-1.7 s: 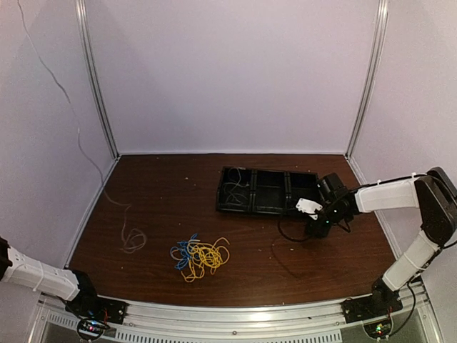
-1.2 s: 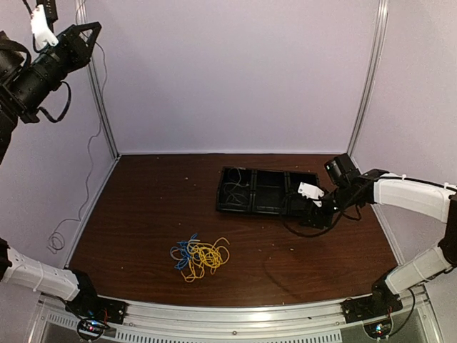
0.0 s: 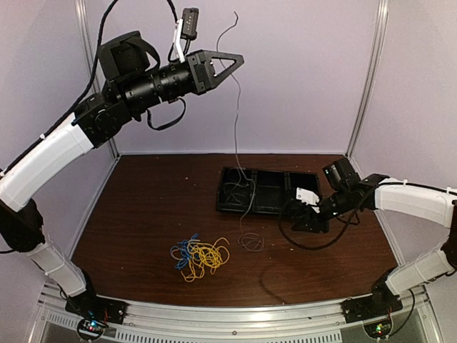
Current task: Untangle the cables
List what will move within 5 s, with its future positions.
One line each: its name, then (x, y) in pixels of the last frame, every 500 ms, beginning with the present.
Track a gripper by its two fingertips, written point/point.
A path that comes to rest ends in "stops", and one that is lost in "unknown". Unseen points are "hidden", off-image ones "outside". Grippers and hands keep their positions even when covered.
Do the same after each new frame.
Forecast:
thin grey cable: (239, 166) (227, 159) (217, 155) (208, 155) (203, 149) (202, 135) (191, 123) (196, 163) (210, 197) (226, 217) (234, 227)
left gripper: (243, 60)/(242, 57) (217, 56)/(216, 54) (199, 54)/(197, 51) (191, 54)/(190, 51) (161, 41)/(159, 38) (93, 10)/(92, 7) (58, 17)/(56, 14) (92, 59)/(90, 56) (138, 99)/(136, 96) (176, 130)/(175, 127) (196, 145)/(195, 142)
right gripper: (291, 227)/(294, 230) (272, 236)/(276, 232) (257, 242)/(258, 234) (246, 242)/(243, 236) (257, 238)/(255, 236) (307, 236)/(309, 238) (332, 218)/(333, 220) (340, 218)/(342, 221) (333, 228)/(334, 228) (320, 240)/(320, 235) (310, 249)/(309, 239)

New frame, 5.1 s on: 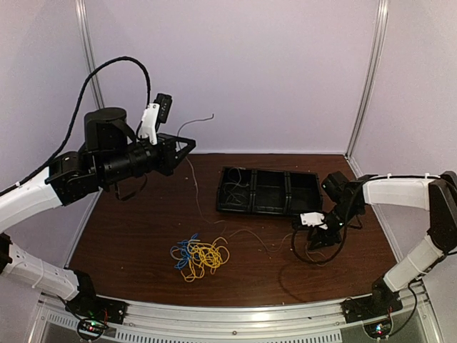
thin grey cable: (234, 227) (236, 227) (238, 227) (268, 220) (294, 226) (296, 234) (295, 232) (296, 230) (297, 227) (297, 226) (293, 222)
left gripper: (196, 144)/(194, 141) (195, 148)/(193, 145) (200, 151)/(199, 149) (241, 174)/(239, 172) (278, 189)/(276, 183) (290, 193)/(287, 184) (296, 198)/(293, 190) (297, 194)/(294, 188) (297, 190)/(295, 187) (300, 187)/(298, 182) (290, 189)/(288, 187)
right gripper: (309, 249)/(308, 239) (306, 250)/(303, 241) (304, 244)/(303, 240) (307, 215)/(308, 213) (311, 196)/(311, 194) (309, 197)/(308, 194) (304, 194)/(304, 191) (302, 186)/(302, 183) (301, 178)/(301, 176) stops

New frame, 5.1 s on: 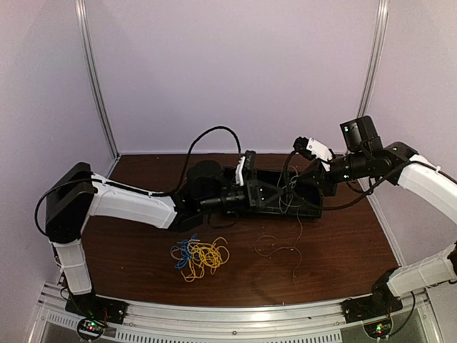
left gripper: (284, 191)/(283, 189) (268, 191)/(266, 189) (266, 181)/(261, 174) (303, 190)/(296, 182) (305, 189)/(298, 180) (296, 184)/(293, 179) (277, 197)/(272, 192) (302, 193)/(294, 186) (304, 185)/(296, 178) (292, 186)/(287, 182) (271, 172)/(269, 169)
right gripper: (296, 179)/(296, 177) (286, 185)/(286, 183) (298, 179)/(298, 177) (299, 178)/(299, 176) (300, 177)/(300, 175) (301, 177)/(301, 174) (301, 176)/(301, 174) (301, 176)/(301, 174) (300, 176)/(300, 174) (299, 177)/(299, 174) (298, 181)/(298, 176)

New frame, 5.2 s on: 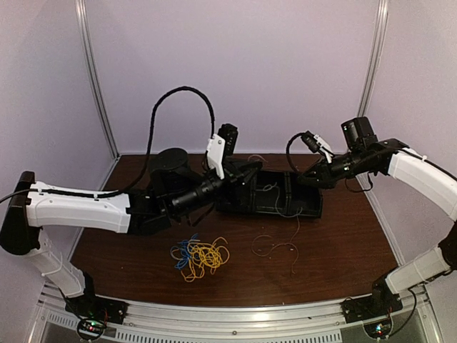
thin grey cable: (280, 217) (257, 232) (267, 244) (266, 257) (262, 260) (260, 262) (260, 263) (260, 251) (261, 247) stops
left gripper: (262, 164)/(261, 161) (264, 177)/(262, 174) (280, 225)/(276, 220) (280, 239)/(272, 228) (243, 237)/(237, 230) (217, 235)/(215, 231) (214, 232)/(211, 229) (238, 244)/(230, 238) (250, 237)/(240, 232) (248, 231)/(242, 228) (247, 229)/(243, 227)
right gripper: (298, 183)/(298, 177) (298, 191)/(298, 184) (301, 202)/(301, 196) (300, 217)/(299, 211) (282, 250)/(280, 242) (268, 270)/(266, 262) (260, 267)/(259, 263) (250, 239)/(250, 236) (248, 230)/(248, 228) stops

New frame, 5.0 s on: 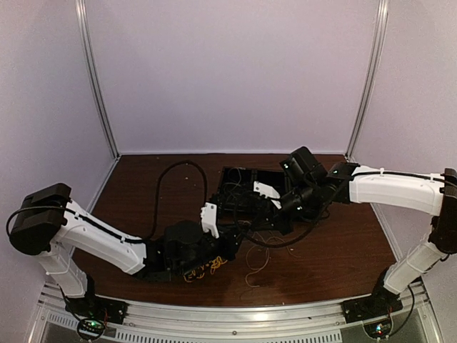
thin grey cable: (261, 245) (262, 244) (263, 243) (255, 243) (258, 244) (258, 244) (258, 243) (258, 243) (258, 243) (256, 237) (255, 235)
left gripper: (247, 229)/(243, 227) (250, 226)/(247, 223) (252, 221)/(250, 218) (249, 216)/(247, 213) (257, 221)/(255, 219) (257, 223)/(255, 221) (256, 223)/(254, 221) (253, 224)/(251, 221) (249, 224)/(246, 221) (229, 207)/(224, 202) (202, 187)/(198, 184)
right gripper: (250, 229)/(250, 227) (252, 228)/(252, 226) (254, 226)/(254, 224) (259, 238)/(257, 231) (264, 229)/(262, 223) (263, 234)/(261, 227) (261, 226)/(261, 223) (260, 227)/(260, 224) (258, 229)/(258, 226) (264, 238)/(264, 235) (273, 235)/(273, 232)

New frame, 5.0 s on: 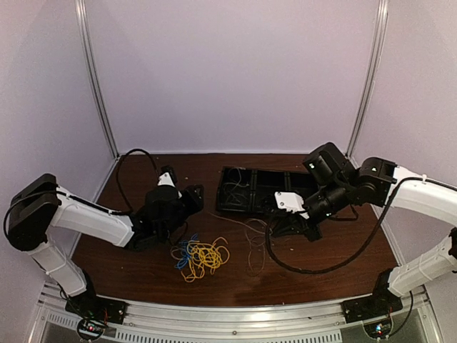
thin grey cable: (254, 236) (262, 233) (263, 256) (261, 261) (263, 262) (260, 262) (255, 245) (241, 198) (233, 162) (239, 147) (237, 150)
left gripper: (203, 188)/(199, 185) (192, 172)/(188, 170) (177, 179)/(175, 177) (168, 186)/(165, 183) (160, 190)/(157, 188) (160, 192)/(157, 190) (154, 191)/(152, 189) (157, 195)/(154, 193) (182, 199)/(178, 196) (233, 205)/(230, 199) (227, 208)/(224, 202)
right gripper: (271, 236)/(271, 233) (293, 229)/(293, 226) (284, 251)/(284, 246) (282, 253)/(282, 249) (271, 275)/(269, 268) (261, 270)/(260, 267) (247, 241)/(247, 239) (227, 167)/(227, 164) (226, 108)/(226, 105) (230, 85)/(230, 83) (228, 92)/(228, 89)

